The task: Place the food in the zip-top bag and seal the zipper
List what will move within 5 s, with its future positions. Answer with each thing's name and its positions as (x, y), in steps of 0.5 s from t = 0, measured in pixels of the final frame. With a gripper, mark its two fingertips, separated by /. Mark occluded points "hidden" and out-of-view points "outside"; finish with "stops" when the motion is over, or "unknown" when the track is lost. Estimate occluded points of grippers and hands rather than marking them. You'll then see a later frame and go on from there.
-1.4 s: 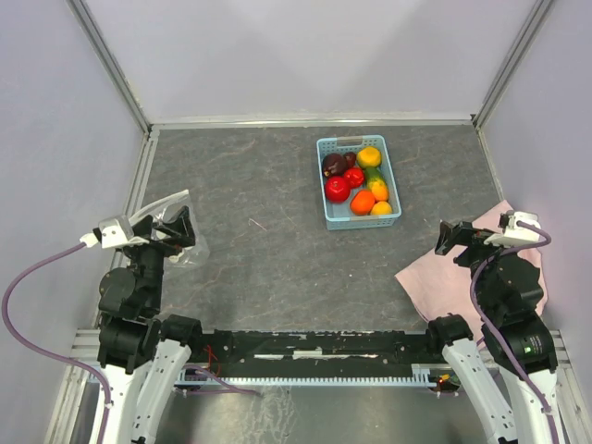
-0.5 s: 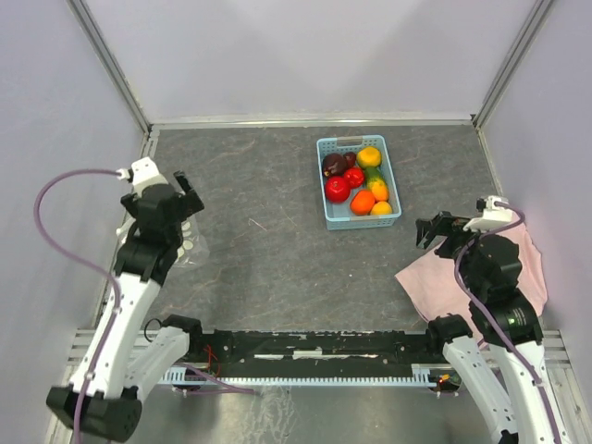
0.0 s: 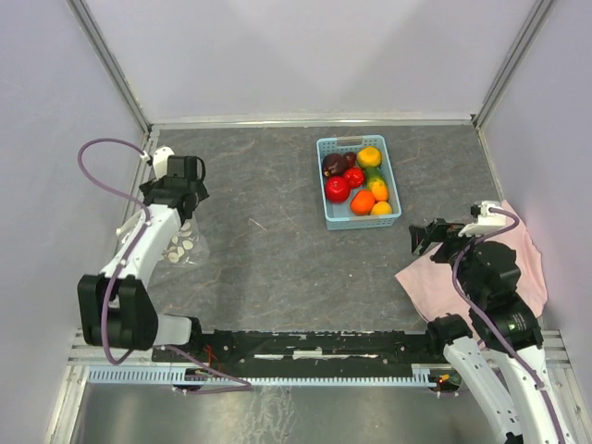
clear zip-top bag with white dots: (166, 233) (168, 233) (169, 232) (177, 229) (200, 230) (222, 229) (243, 223) (258, 220) (259, 226) (265, 226) (271, 225)
robot's left gripper: (165, 208)/(191, 194) (173, 212)/(194, 199) (188, 216)/(189, 215) (196, 203)/(196, 203) (232, 190)/(232, 190) (242, 204)/(242, 204) (259, 224)/(259, 224) (265, 239)/(265, 239) (265, 244)/(265, 244) (267, 246)/(267, 246) (264, 233)/(272, 245)
robot's right gripper: (410, 224)/(443, 225) (407, 226)/(439, 226) (406, 227)/(438, 226) (393, 230)/(425, 227) (374, 232)/(402, 227) (354, 223)/(378, 220) (326, 212)/(348, 213) (299, 215)/(318, 220) (284, 222)/(298, 224) (288, 222)/(288, 222) (299, 215)/(299, 215)

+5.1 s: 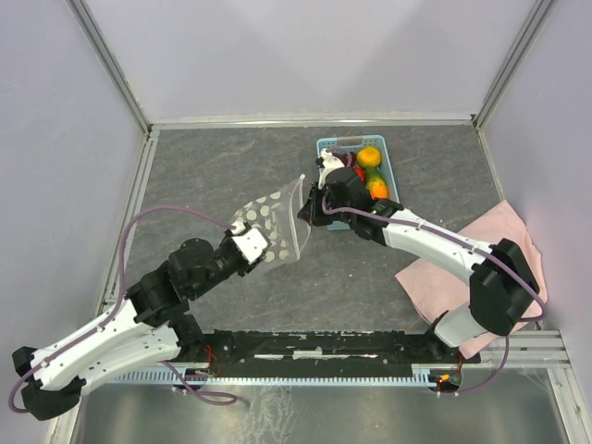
clear zip-top bag with white dots: (272, 225) (276, 217) (281, 209) (282, 209) (282, 209) (274, 210) (273, 216) (275, 218) (279, 218) (275, 217) (266, 213)
robot's left gripper: (263, 231)/(271, 242) (261, 216)/(275, 220) (269, 203)/(284, 206) (266, 199)/(283, 199) (270, 206)/(270, 206) (263, 208)/(263, 208) (261, 212)/(261, 212) (243, 215)/(243, 215) (259, 219)/(270, 221) (264, 218)/(264, 218) (248, 204)/(248, 204)
robot's right gripper: (299, 215)/(299, 215) (293, 215)/(293, 215) (290, 204)/(290, 204) (289, 205)/(289, 205) (294, 204)/(294, 204) (290, 209)/(299, 205) (290, 205)/(293, 204) (297, 207)/(297, 207) (292, 212)/(292, 212) stops

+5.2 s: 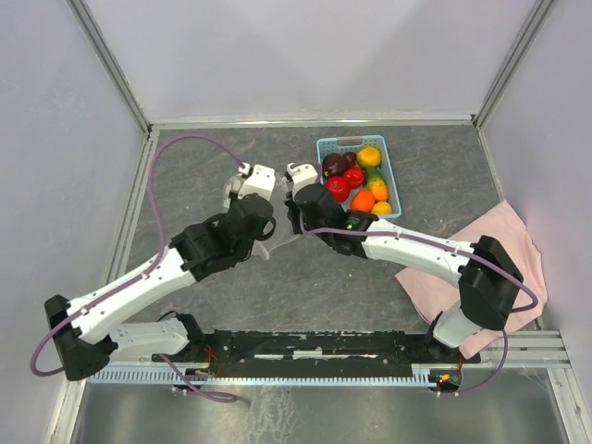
clear zip-top bag with white dots: (264, 216) (260, 218) (255, 218) (249, 207) (247, 213) (241, 212) (236, 211) (235, 212) (235, 214) (237, 216) (239, 217)
orange: (363, 203) (363, 203) (363, 203) hidden (362, 203) (362, 203) (361, 202) (359, 201) (361, 199) (352, 197) (321, 201)
robot's left gripper: (252, 206)/(252, 206) (248, 209)/(248, 209) (246, 208)/(246, 208) (241, 198)/(241, 198) (236, 203)/(236, 203) (228, 200)/(228, 200) (230, 201)/(230, 201) (233, 203)/(233, 203) (235, 204)/(235, 204) (241, 206)/(241, 206) (243, 207)/(243, 207)
robot's right gripper: (290, 214)/(291, 213) (281, 220)/(287, 217) (281, 214)/(298, 205) (321, 194)/(347, 185) (342, 192)/(370, 185) (352, 202)/(377, 199) (346, 201)/(372, 199) (348, 199)/(372, 200) (353, 198)/(372, 200) (350, 191)/(369, 191) (305, 203)/(324, 199)

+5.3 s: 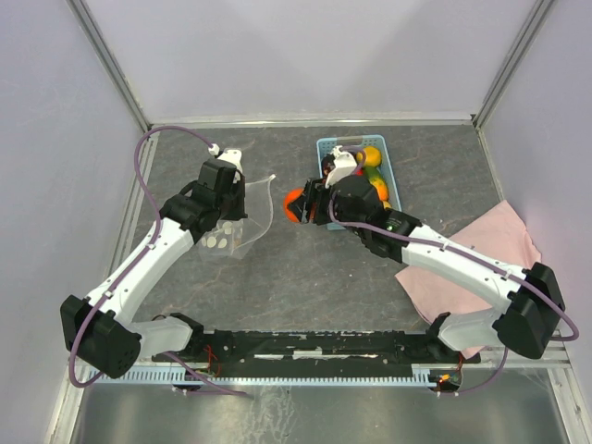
orange: (298, 205) (269, 210) (265, 215) (256, 222) (252, 228) (248, 230) (236, 233) stops
robot's right gripper: (290, 205)/(308, 201) (259, 207)/(275, 208) (259, 213)/(275, 215) (249, 220)/(264, 219) (245, 225)/(265, 221) (259, 216)/(282, 207) (293, 204)/(318, 195) (337, 181)/(363, 177) (335, 182)/(359, 182) (327, 181)/(352, 183) (328, 186)/(355, 188)

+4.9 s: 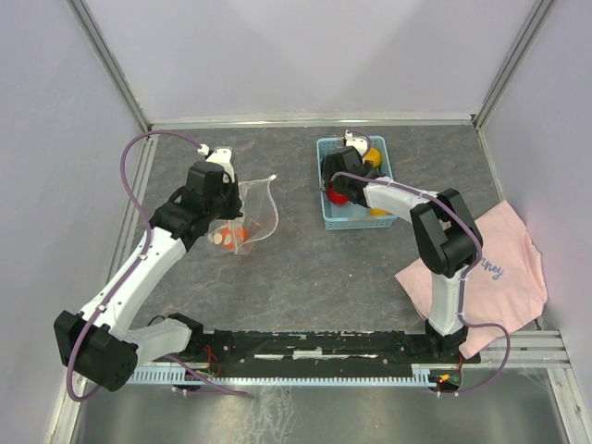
large red apple: (339, 191) (342, 196) (347, 197) (343, 199) (307, 206) (272, 213) (263, 217) (266, 212) (260, 224) (253, 235) (253, 235)
robot's left gripper: (241, 203)/(241, 203) (242, 203)/(242, 203) (243, 204)/(243, 204) (245, 205)/(245, 205) (246, 205)/(246, 205) (248, 206)/(248, 206) stops
robot's right gripper: (328, 184)/(354, 186) (331, 191)/(354, 193) (339, 194)/(362, 195) (328, 194)/(353, 192) (290, 209)/(312, 200) (254, 223)/(270, 209) (251, 221)/(270, 210) (254, 214)/(275, 206) (250, 219)/(276, 208) (266, 213)/(293, 199) (317, 197)/(347, 186)

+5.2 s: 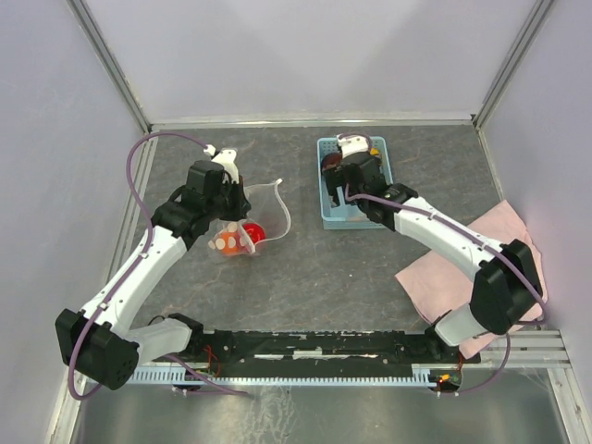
orange: (229, 241) (229, 241) (229, 241) (229, 241) (229, 241) (229, 241) (228, 241) (229, 241) (231, 241) (236, 242) (242, 246)
large red apple: (253, 235) (252, 235) (252, 235) (252, 235) (252, 235) (252, 235) (251, 236) (251, 236) (254, 237) (259, 236) (265, 234)
green and orange mango: hidden (374, 186) (374, 186) (374, 186) (375, 189) (369, 190) (343, 192) (309, 218) (284, 229) (277, 220) (274, 206)
robot's left gripper: (251, 206)/(251, 206) (250, 206)/(250, 206) (250, 206)/(250, 206) (250, 206)/(250, 206) (250, 206)/(250, 206) (250, 206)/(250, 206) (251, 206)/(251, 206) (252, 207)/(252, 207) (258, 209)/(258, 209) (262, 210)/(262, 210) (265, 212)/(265, 212)
robot's right gripper: (335, 192)/(365, 183) (358, 185)/(386, 176) (361, 185)/(382, 177) (365, 188)/(382, 181) (366, 187)/(385, 182) (360, 185)/(379, 183) (333, 190)/(350, 188) (298, 219)/(311, 215) (272, 228)/(285, 226) (267, 217)/(282, 217) (265, 202)/(283, 203)

